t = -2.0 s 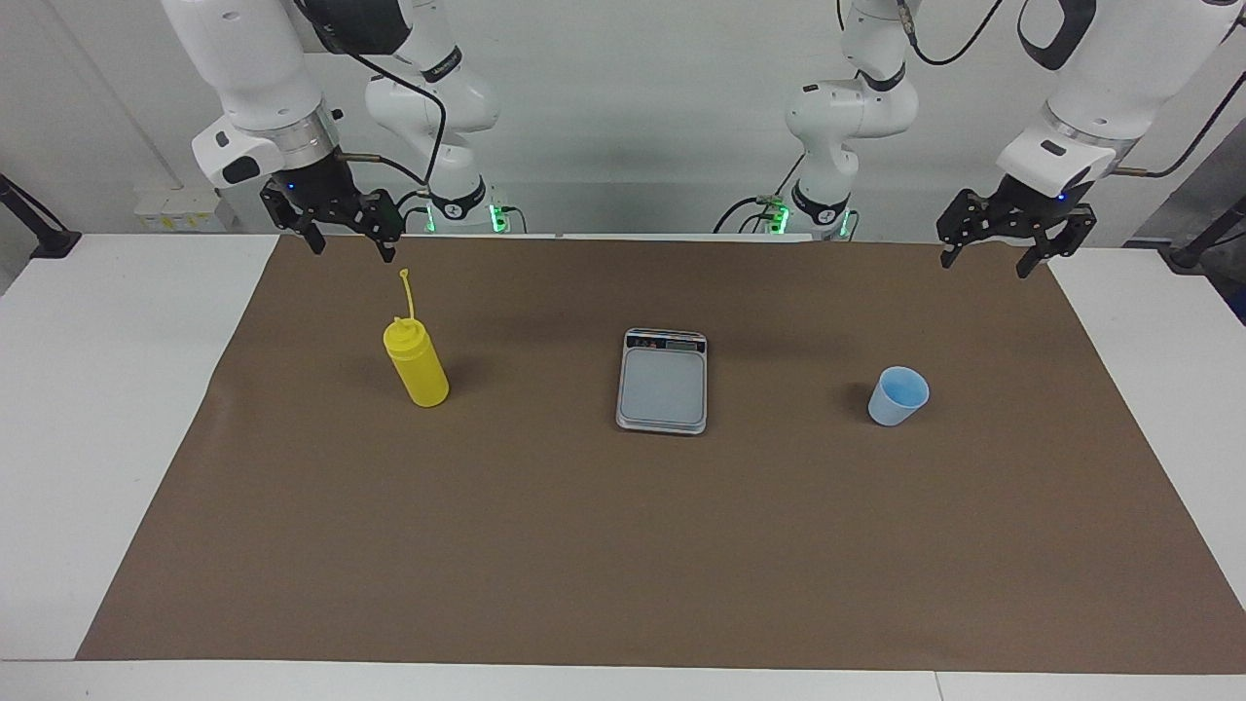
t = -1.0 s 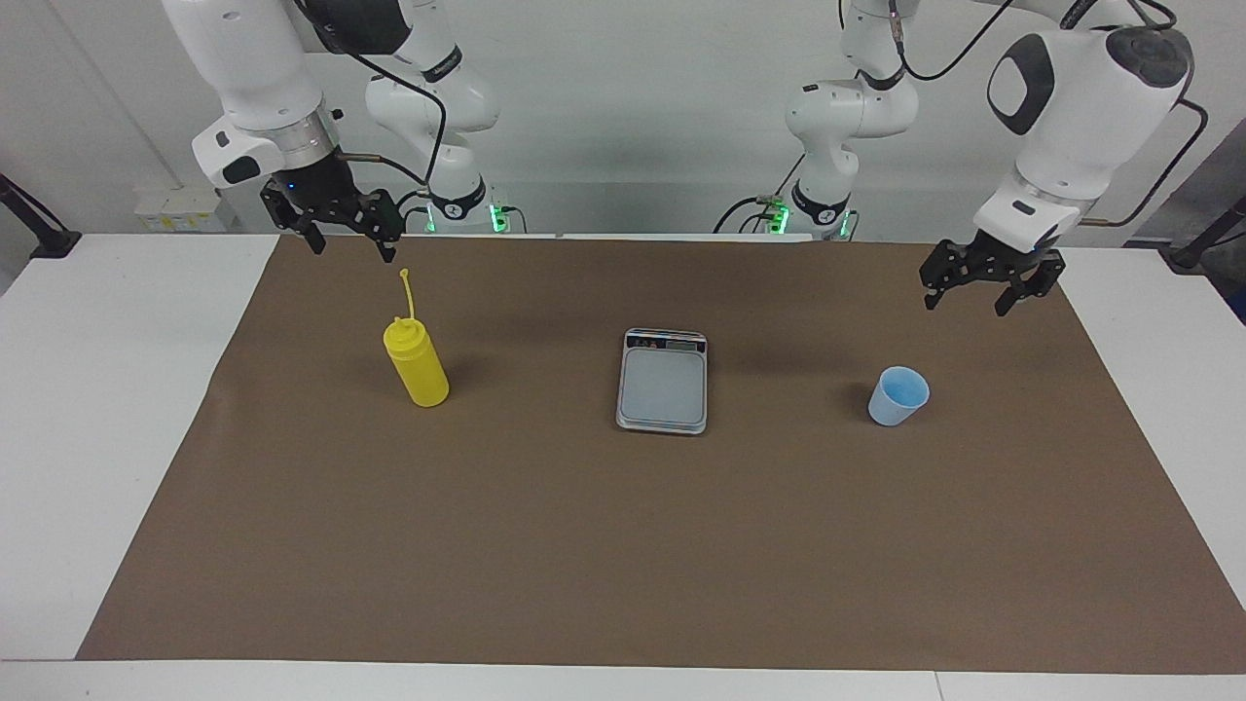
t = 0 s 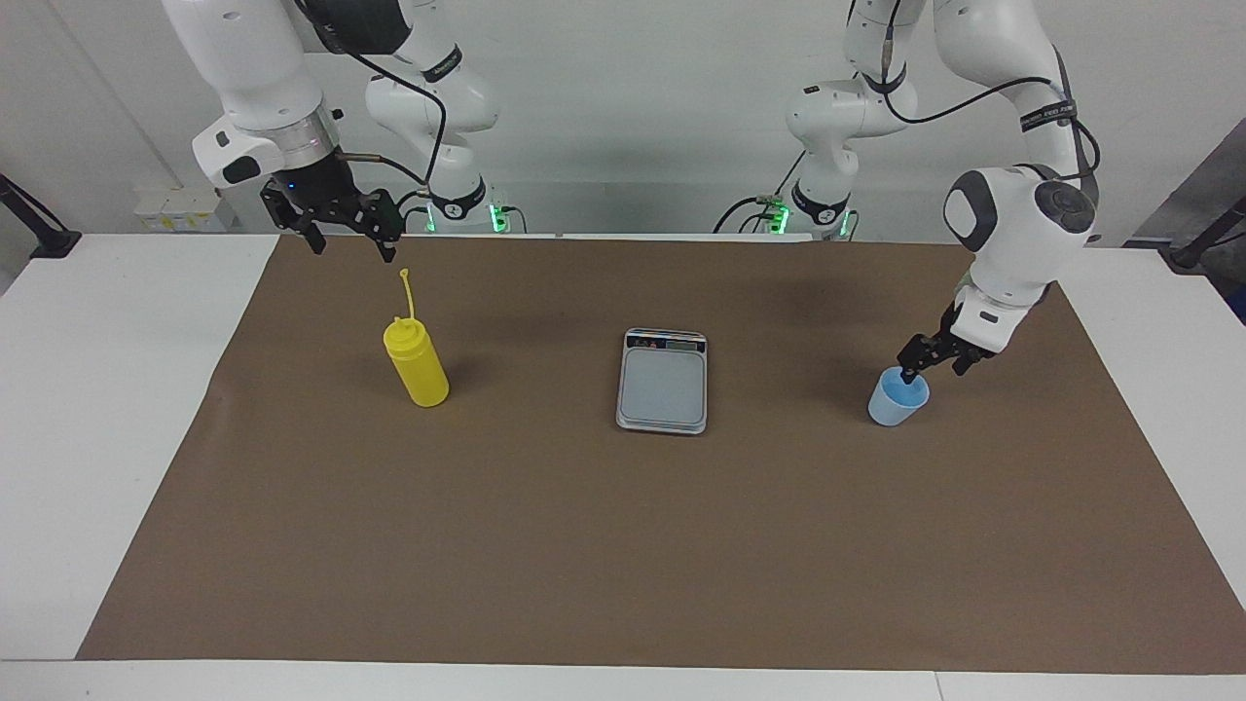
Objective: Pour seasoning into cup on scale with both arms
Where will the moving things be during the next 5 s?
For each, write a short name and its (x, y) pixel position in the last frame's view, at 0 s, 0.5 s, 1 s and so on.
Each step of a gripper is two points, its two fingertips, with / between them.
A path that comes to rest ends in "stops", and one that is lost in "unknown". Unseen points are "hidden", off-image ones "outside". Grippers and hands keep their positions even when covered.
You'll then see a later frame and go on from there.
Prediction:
blue plastic cup: (897, 395) (897, 395) (897, 395) (910, 383) (859, 353) (721, 349) (677, 370) (668, 376) (672, 380) stops
robot's left gripper: (910, 382)/(958, 373) (898, 396)/(942, 385) (906, 400)/(918, 397) (939, 386)/(941, 386) (879, 356)/(881, 356) (739, 351)/(741, 351) (698, 371)/(699, 371) (687, 379)/(689, 378) (687, 384)/(693, 383) (722, 374)/(771, 364) (851, 342)/(915, 334)
robot's right gripper: (323, 249)/(388, 257) (323, 249)/(388, 257) (323, 249)/(388, 257) (323, 249)/(388, 257) (323, 249)/(388, 257) (323, 249)/(388, 257) (323, 249)/(388, 257) (323, 249)/(388, 257) (320, 249)/(384, 257) (312, 248)/(376, 257) (314, 270)/(363, 293)

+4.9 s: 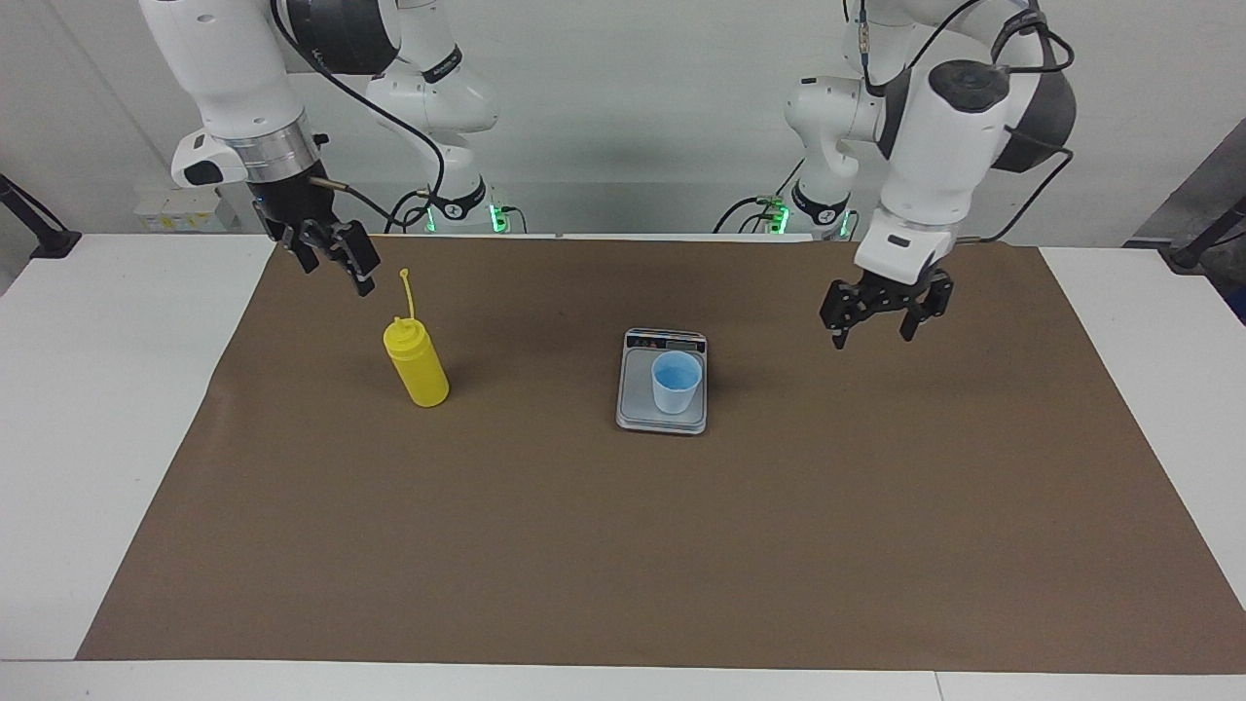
yellow squeeze bottle: (415, 360) (415, 360) (415, 360) (417, 360) (440, 358) (498, 368) (542, 377) (566, 389) (588, 393) stops
robot's left gripper: (835, 349)/(897, 340) (938, 301)/(1009, 302) (984, 283)/(1055, 289) (978, 265)/(1049, 272) stops
robot's right gripper: (312, 268)/(365, 288) (306, 302)/(324, 340) (359, 333)/(363, 377) (407, 344)/(405, 387) (442, 354)/(440, 384) (501, 369)/(497, 400) (534, 377)/(530, 405) (564, 386)/(567, 414) (573, 392)/(586, 418) (573, 382)/(592, 406) (570, 385)/(594, 408)

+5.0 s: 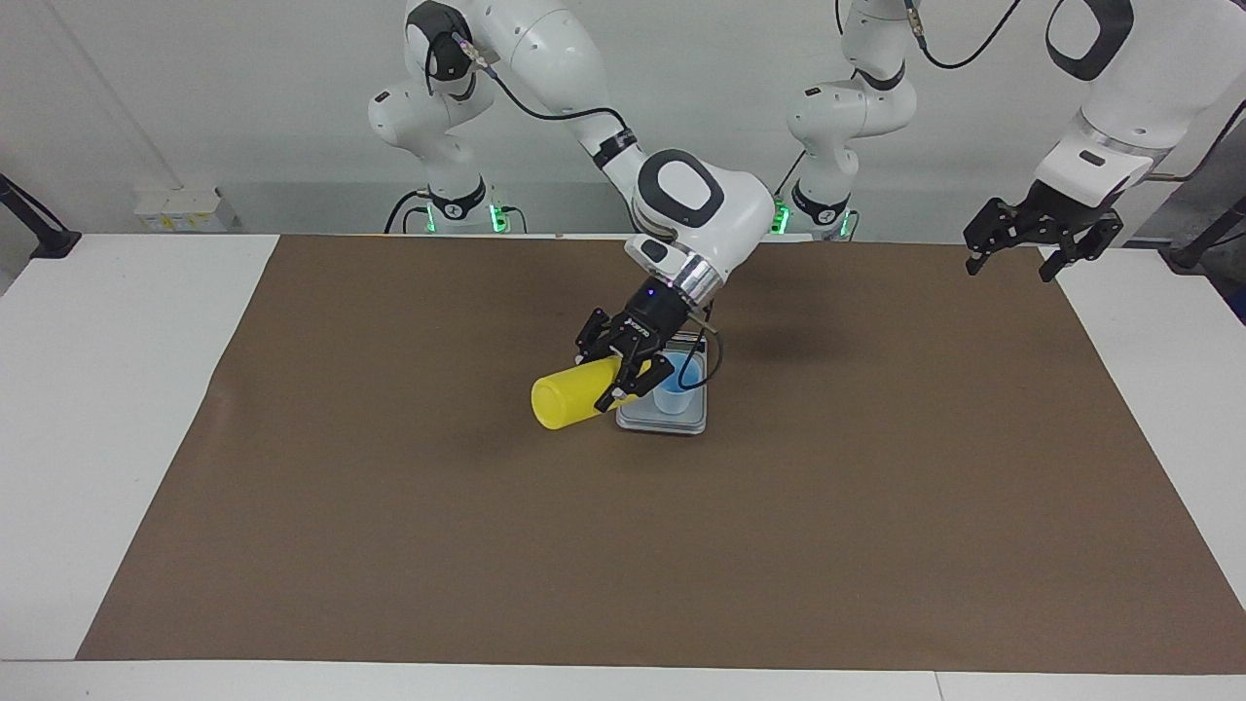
yellow squeeze bottle: (594, 388) (607, 386) (607, 384) (607, 389) (589, 383) (571, 372) (538, 376) (479, 370) (449, 364) (435, 370) (434, 370)
robot's right gripper: (571, 385)/(596, 408) (585, 383)/(610, 403) (585, 382)/(611, 401) (587, 388)/(613, 406) (575, 384)/(590, 403) (559, 371)/(561, 397) (530, 371)/(529, 402) (478, 366)/(476, 396) (453, 362)/(451, 391) (431, 350)/(429, 394) (354, 344)/(376, 377)

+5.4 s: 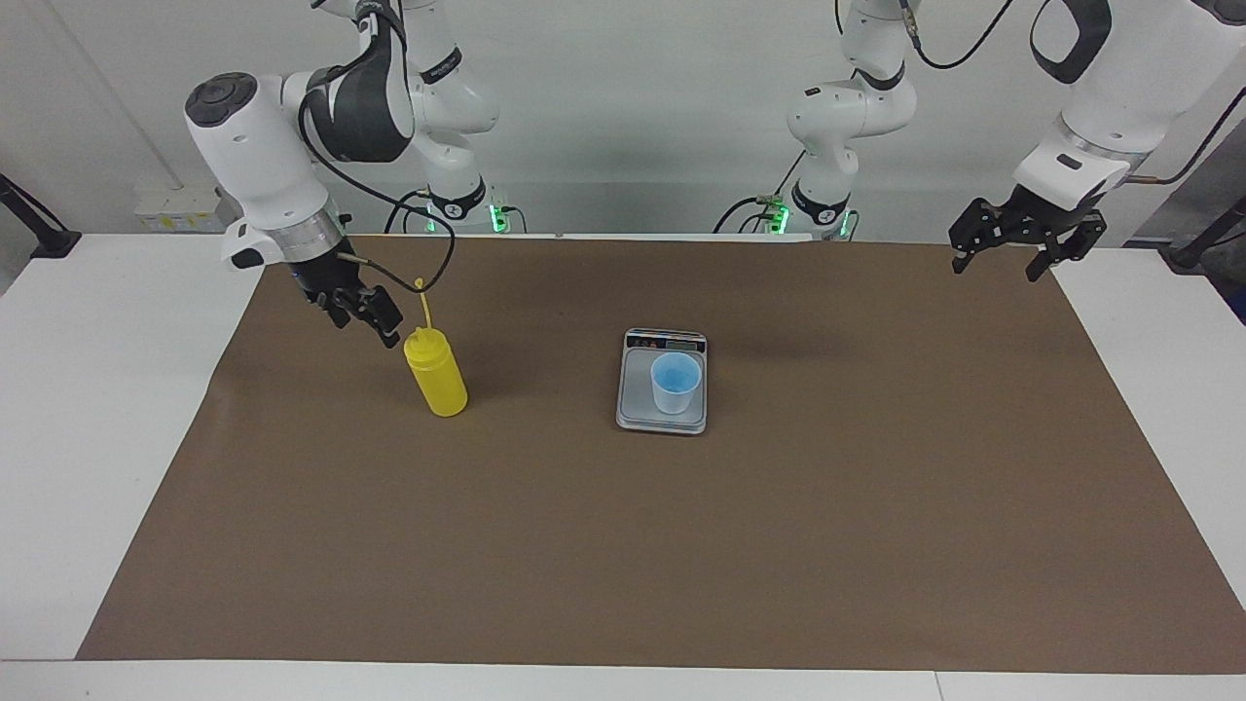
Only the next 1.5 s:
robot's right gripper: (345, 325)/(391, 343) (349, 298)/(409, 314) (340, 278)/(402, 292) (340, 278)/(402, 292)

